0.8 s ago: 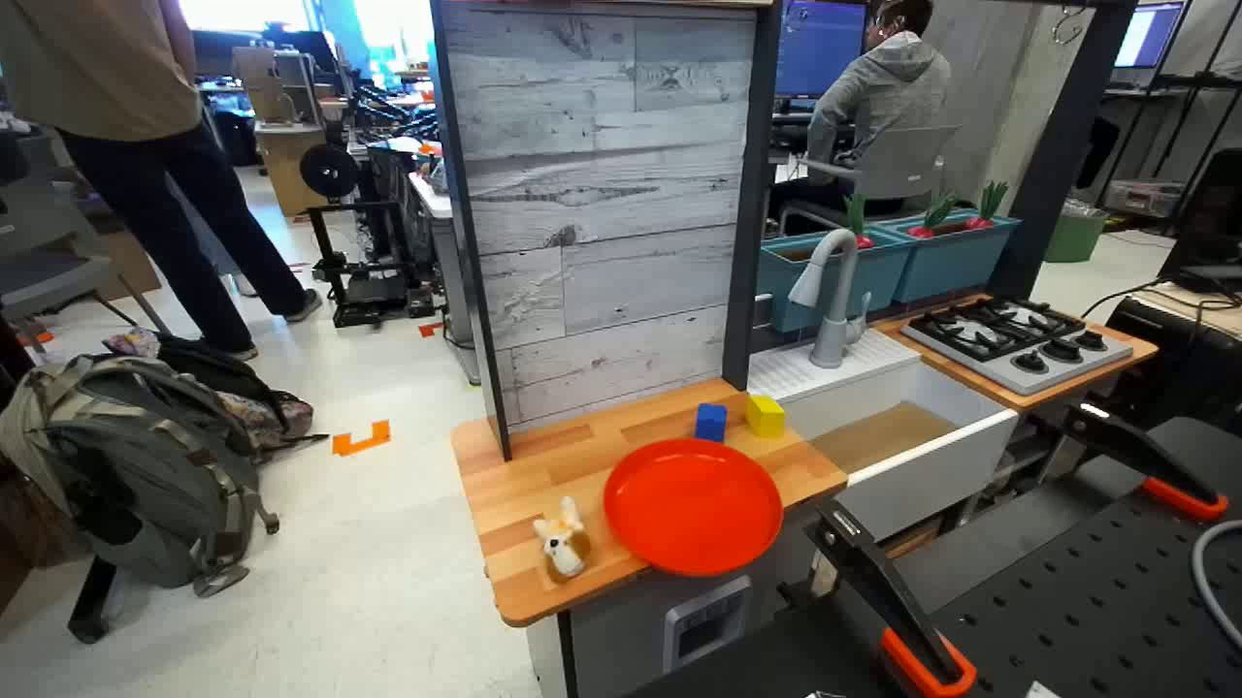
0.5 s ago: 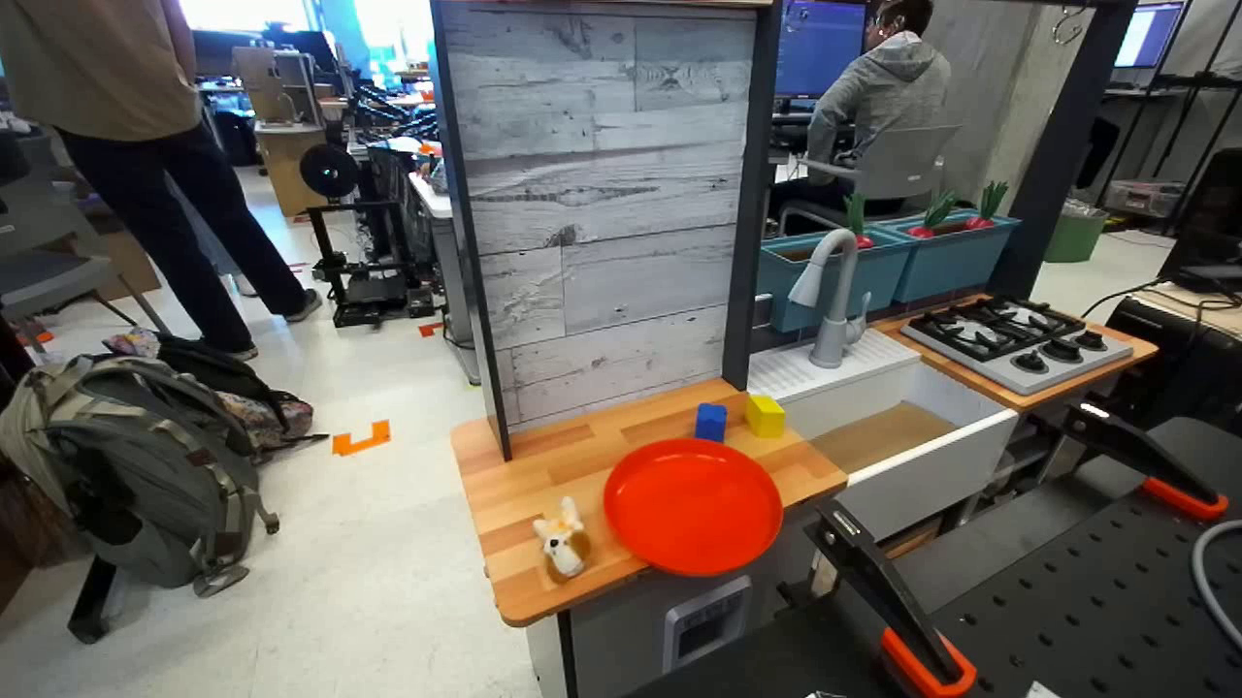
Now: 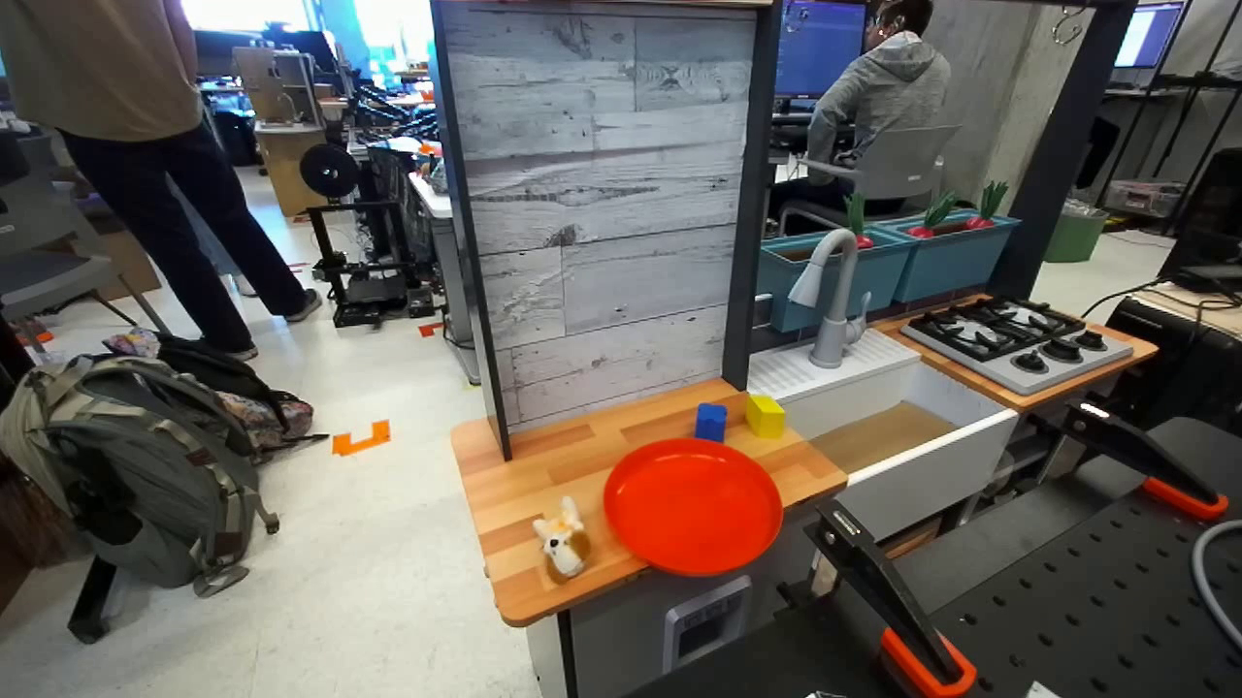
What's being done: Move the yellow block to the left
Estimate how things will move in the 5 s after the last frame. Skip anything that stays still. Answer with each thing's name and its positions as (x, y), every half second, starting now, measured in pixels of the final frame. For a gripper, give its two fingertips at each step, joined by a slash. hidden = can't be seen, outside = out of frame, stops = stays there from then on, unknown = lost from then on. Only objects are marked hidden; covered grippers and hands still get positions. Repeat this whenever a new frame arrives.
yellow block: (765, 417) (765, 417) (765, 417) (765, 417) (765, 417) (765, 417) (765, 417) (765, 417) (769, 416) (771, 411) (755, 392)
gripper: outside outside (767, 151)/(675, 154) (801, 232)/(723, 233) (809, 273)/(735, 274) (811, 288)/(738, 290) (826, 353)/(757, 357) (818, 390)/(754, 394) (809, 405)/(752, 409) (785, 405)/(762, 406) (765, 381)/(745, 380)

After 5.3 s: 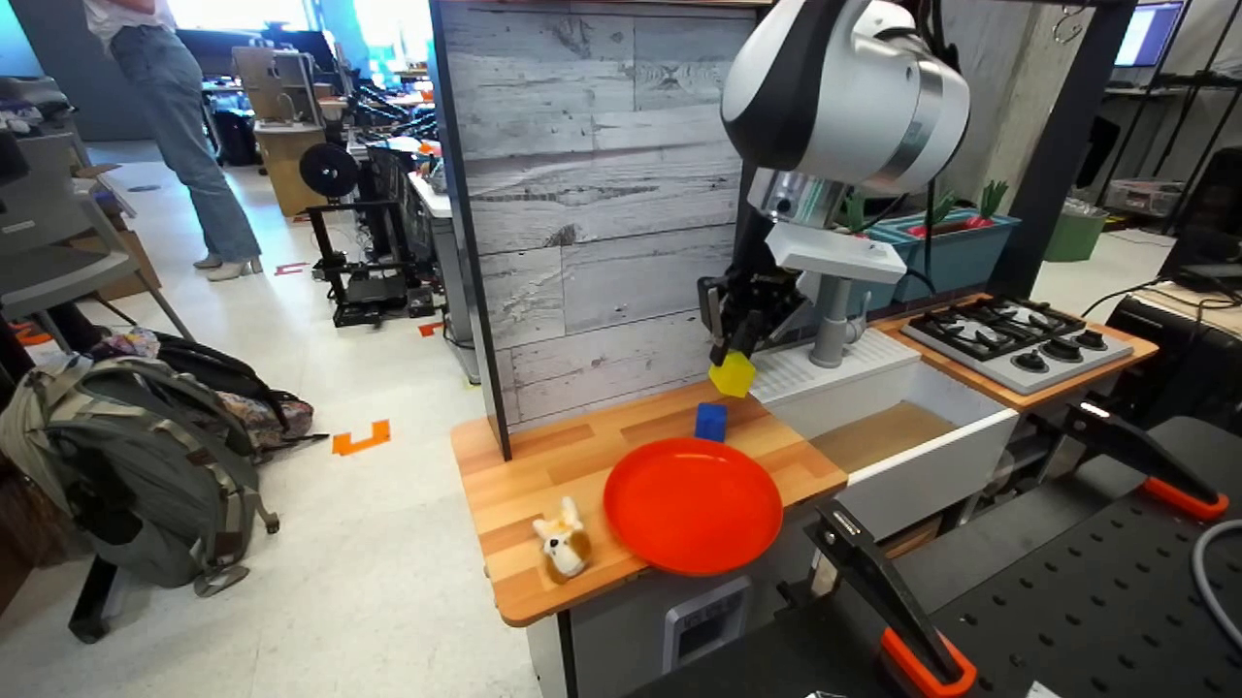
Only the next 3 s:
yellow block: (732, 374) (670, 396) (619, 422) (594, 446) (584, 458) stops
gripper: (737, 365)/(717, 365) (676, 385)/(654, 387) (620, 409)/(598, 412) (599, 437)/(577, 441) (592, 445)/(561, 450) (612, 435)/(547, 444) (625, 431)/(558, 445)

